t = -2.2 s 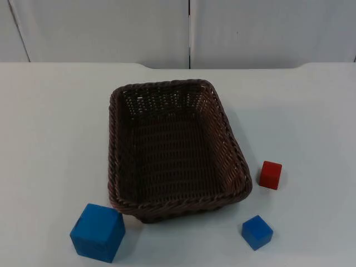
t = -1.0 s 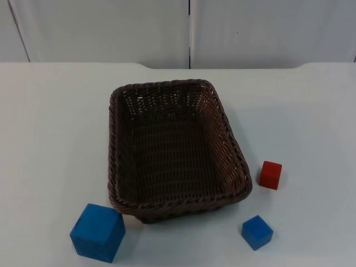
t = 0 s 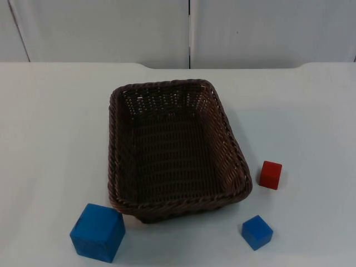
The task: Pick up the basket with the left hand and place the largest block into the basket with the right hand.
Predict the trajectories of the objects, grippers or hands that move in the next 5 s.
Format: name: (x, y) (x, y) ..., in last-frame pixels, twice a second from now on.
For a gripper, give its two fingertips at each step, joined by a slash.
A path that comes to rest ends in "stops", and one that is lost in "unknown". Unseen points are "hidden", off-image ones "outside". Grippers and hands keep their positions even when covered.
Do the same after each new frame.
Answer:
dark brown wicker basket: (176, 151) (176, 151) (176, 151) (176, 151) (176, 151) (176, 151) (176, 151) (176, 151) (169, 156) (170, 139) (174, 117)
large blue cube: (98, 233) (98, 233) (98, 233) (98, 233) (98, 233) (98, 233) (98, 233) (98, 233) (89, 237) stops
left black gripper: outside (32, 77)/(0, 89) (63, 79)/(21, 90) (95, 82)/(41, 92) (126, 103)/(66, 112) (143, 136)/(86, 145) (146, 153)/(91, 162) (140, 159)/(98, 165) (129, 160)/(111, 158) (129, 144)/(115, 140) (131, 123)/(117, 119)

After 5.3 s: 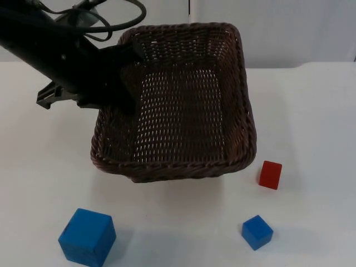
dark brown wicker basket: (176, 104) (176, 65) (122, 36) (112, 43) stops
left black gripper: (132, 111)/(117, 106) (135, 74)/(118, 68) (83, 43)/(65, 39) (76, 49)/(57, 46) stops
right black gripper: outside outside outside outside outside outside outside (348, 266)/(340, 168) (278, 266)/(281, 198) (161, 266)/(181, 248) (95, 266)/(116, 231)

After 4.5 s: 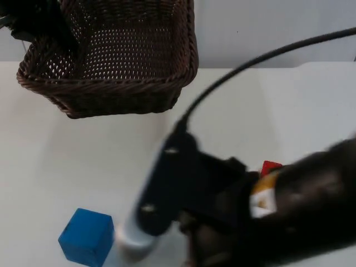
large blue cube: (87, 238) (87, 238) (87, 238) (87, 238) (87, 238) (82, 242) (77, 246) (73, 249) (72, 250) (71, 251) (68, 255)
right black gripper: (161, 266)/(181, 248) (95, 266)/(116, 231) (78, 266)/(101, 222) (80, 266)/(101, 220) (81, 266)/(100, 217) (82, 266)/(99, 222) (83, 266)/(99, 227) (81, 266)/(97, 231) (71, 266)/(91, 234) (61, 266)/(86, 237) (55, 266)/(81, 241)

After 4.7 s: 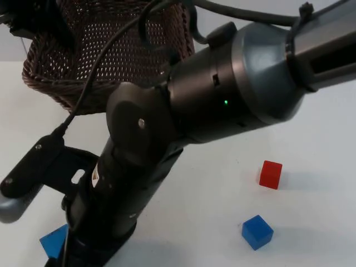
large blue cube: (71, 252) (66, 257) (62, 263) (57, 262) (52, 257) (47, 251) (100, 186) (176, 110) (248, 34) (242, 10) (201, 4)
right black gripper: (57, 266)/(83, 238) (54, 266)/(79, 244) (51, 266)/(75, 249) (47, 266)/(72, 247) (42, 266)/(69, 240) (36, 266)/(66, 234) (98, 207)/(118, 170) (179, 129)/(192, 94) (251, 43)/(258, 18) (243, 13)/(248, 0) (202, 6)/(209, 0)

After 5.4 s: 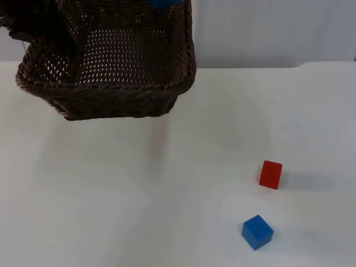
dark brown wicker basket: (111, 46) (111, 46) (111, 46) (111, 46) (112, 45) (112, 45) (111, 43) (110, 57) (109, 71) (127, 95) (165, 128)
large blue cube: (167, 0) (144, 4) (138, 2) (138, 7) (139, 15) (140, 22) (139, 21) (139, 34) (139, 48) (157, 73) (190, 107)
left black gripper: (74, 51)/(56, 47) (74, 51)/(56, 47) (74, 51)/(56, 47) (74, 51)/(56, 46) (74, 50)/(56, 46) (75, 50)/(56, 45) (74, 48)/(56, 44) (74, 61)/(56, 56) (74, 73)/(56, 68) (92, 96)/(76, 91) (130, 129)/(115, 124)
right black gripper: (169, 0)/(178, 0) (139, 4)/(152, 0) (131, 1)/(151, 0) outside outside outside outside outside outside outside outside

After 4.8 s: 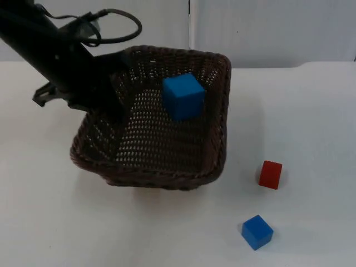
dark brown wicker basket: (156, 118) (178, 142) (184, 139) stops
large blue cube: (184, 97) (200, 121) (202, 118) stops
left black gripper: (121, 118)/(106, 113) (143, 145)/(129, 140) (161, 132)/(128, 139) (161, 110)/(122, 119) (161, 87)/(115, 100) (153, 100)/(103, 113) (128, 86)/(72, 97) (79, 26)/(13, 35) outside outside outside

